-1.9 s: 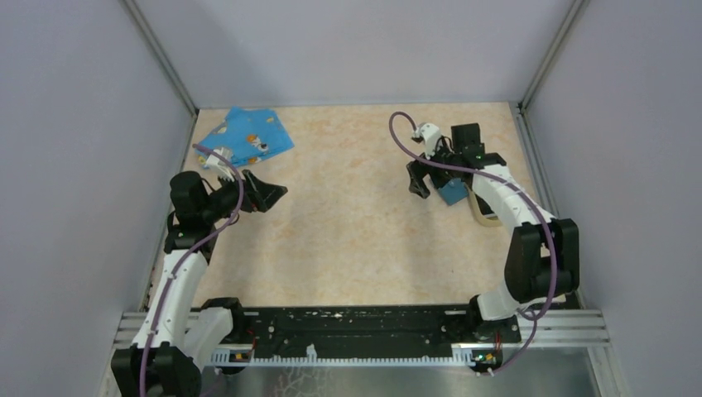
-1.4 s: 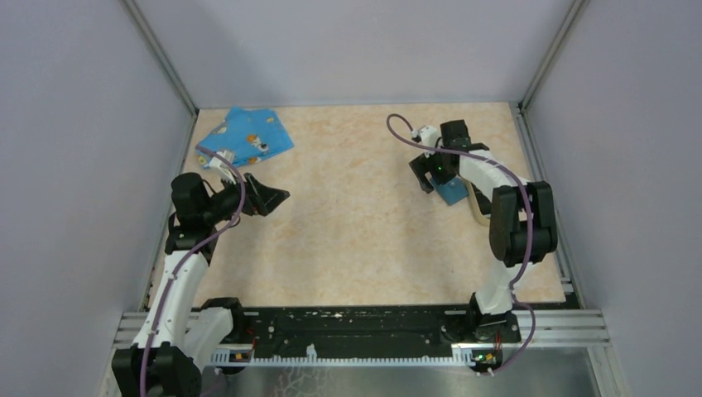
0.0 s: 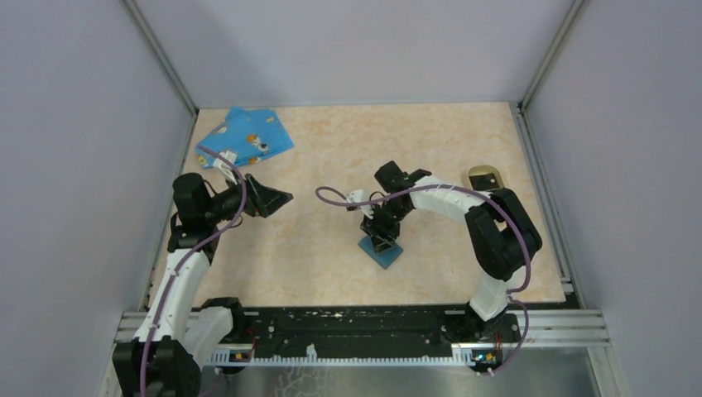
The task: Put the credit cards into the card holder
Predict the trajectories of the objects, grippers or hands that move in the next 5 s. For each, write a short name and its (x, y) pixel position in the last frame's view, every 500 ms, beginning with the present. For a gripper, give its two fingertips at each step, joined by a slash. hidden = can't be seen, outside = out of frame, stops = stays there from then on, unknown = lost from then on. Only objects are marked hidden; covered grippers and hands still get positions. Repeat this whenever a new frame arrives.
robot's left gripper: (276, 191)/(290, 194) (287, 200)/(296, 200) (324, 247)/(333, 248) (333, 249)/(342, 251) (337, 248)/(347, 250) (342, 243)/(352, 245) (350, 239)/(358, 241) (354, 236)/(361, 237) (359, 237)/(360, 237) stops
robot's right gripper: (375, 252)/(377, 242) (384, 240)/(382, 224) (393, 263)/(385, 247) (391, 264)/(384, 250) (389, 263)/(382, 251) (385, 261)/(380, 250) (382, 249)/(379, 238) (380, 249)/(378, 238) (377, 242)/(377, 240) (377, 239)/(376, 238) (377, 248)/(375, 235)

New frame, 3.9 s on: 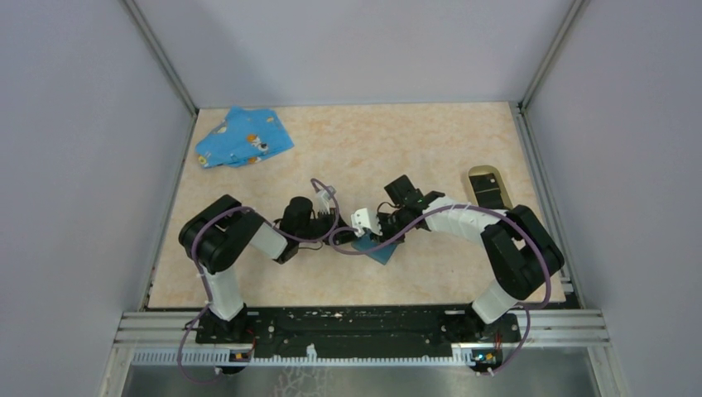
robot's left gripper: (359, 237)/(360, 237) (359, 239)/(359, 239) (359, 242)/(359, 242) (359, 243)/(359, 243) (359, 244)/(359, 244) (358, 247)/(358, 247) (357, 250)/(357, 250) stops

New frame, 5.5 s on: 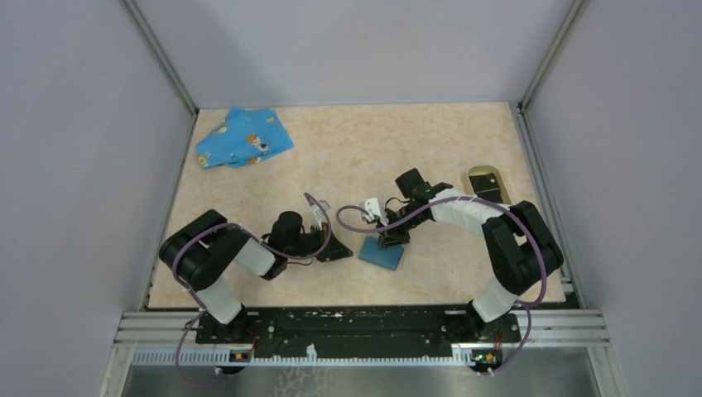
teal card holder: (382, 253) (383, 252) (383, 250) (383, 249) (384, 248) (384, 247) (385, 246) (385, 246) (384, 246) (386, 247) (389, 241)
robot's left gripper: (352, 253)/(352, 253) (353, 253)/(353, 253) (353, 254)/(353, 254) (353, 254)/(353, 254) (353, 256)/(353, 256) (353, 256)/(353, 256) (354, 255)/(354, 255) (360, 240)/(366, 242) (367, 238)/(367, 239) (364, 243)/(364, 243) (360, 248)/(360, 248)
robot's right gripper: (379, 246)/(379, 246) (380, 245)/(380, 245) (380, 243)/(380, 243) (381, 242)/(381, 242) (381, 241)/(381, 240) (382, 240)/(382, 239) (383, 241)/(382, 230) (385, 248)/(384, 236) (383, 240)/(383, 239) (383, 239)/(383, 239) (390, 232)/(390, 232)

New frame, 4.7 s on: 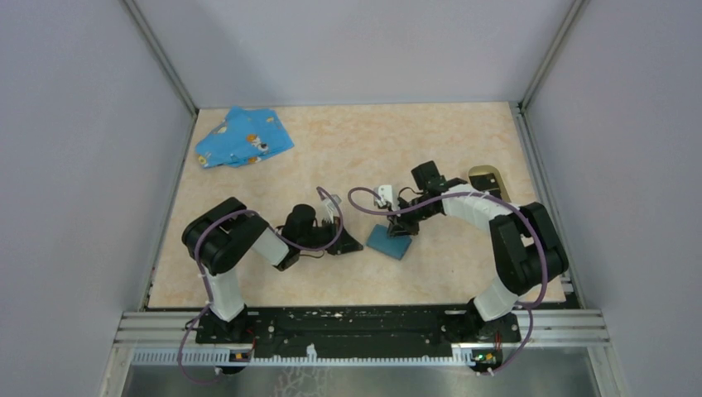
robot's left gripper: (362, 247)/(362, 247) (359, 250)/(359, 250) (356, 254)/(356, 254) (356, 254)/(356, 254) (356, 253)/(356, 253) (355, 245)/(356, 245) (361, 233)/(367, 235) (367, 232)/(372, 234) (373, 233)/(375, 234) (370, 236)/(370, 236) (355, 232)/(365, 235)
robot's right gripper: (388, 235)/(388, 234) (389, 233)/(389, 232) (388, 232)/(388, 231) (386, 236)/(386, 230) (383, 240)/(382, 232) (387, 245)/(385, 237) (390, 242)/(389, 233) (390, 240)/(389, 235) (389, 236)/(389, 236) (396, 218)/(396, 218) (392, 218)/(392, 218)

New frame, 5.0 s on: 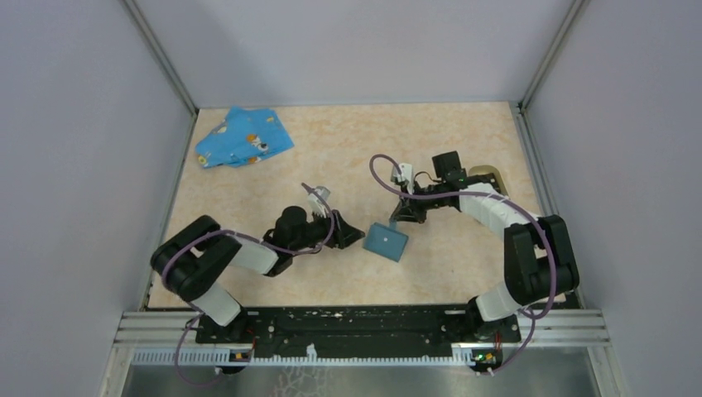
robot's left gripper: (352, 230)/(364, 233) (347, 241)/(358, 239) (354, 251)/(367, 243) (363, 251)/(369, 249) (373, 241)/(373, 241) (369, 233)/(369, 233) (355, 224)/(366, 229) (324, 234)/(340, 239) (337, 253)/(345, 253) (359, 250)/(364, 249) (368, 243)/(373, 241)
robot's right gripper: (391, 218)/(391, 218) (388, 217)/(388, 217) (386, 215)/(386, 215) (392, 207)/(392, 207) (405, 211)/(406, 209) (403, 201)/(413, 186) (397, 216)/(401, 191) (391, 243)/(388, 214) (385, 260)/(379, 232) (389, 272)/(389, 243) (390, 248)/(391, 242)

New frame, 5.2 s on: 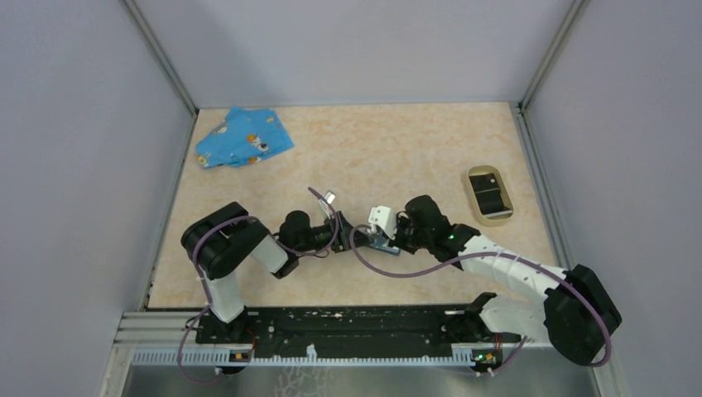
teal card holder: (384, 240) (387, 233) (397, 227) (393, 223) (398, 218) (398, 217) (397, 218) (396, 220) (394, 222) stops
robot's left gripper: (368, 241)/(374, 240) (353, 250)/(361, 250) (365, 247)/(372, 247) (369, 231)/(376, 232) (371, 235)/(380, 234) (382, 221)/(389, 222) (391, 219)/(398, 219) (385, 228)/(393, 227) (383, 225)/(394, 225) stops
robot's right gripper: (392, 237)/(392, 237) (402, 219)/(402, 218) (412, 229)/(412, 229) (407, 212)/(407, 212) (415, 216)/(415, 216) (410, 213)/(410, 213) (410, 214)/(410, 214) (410, 214)/(410, 214) (416, 224)/(418, 223) (408, 211)/(419, 200) (400, 215)/(406, 211)

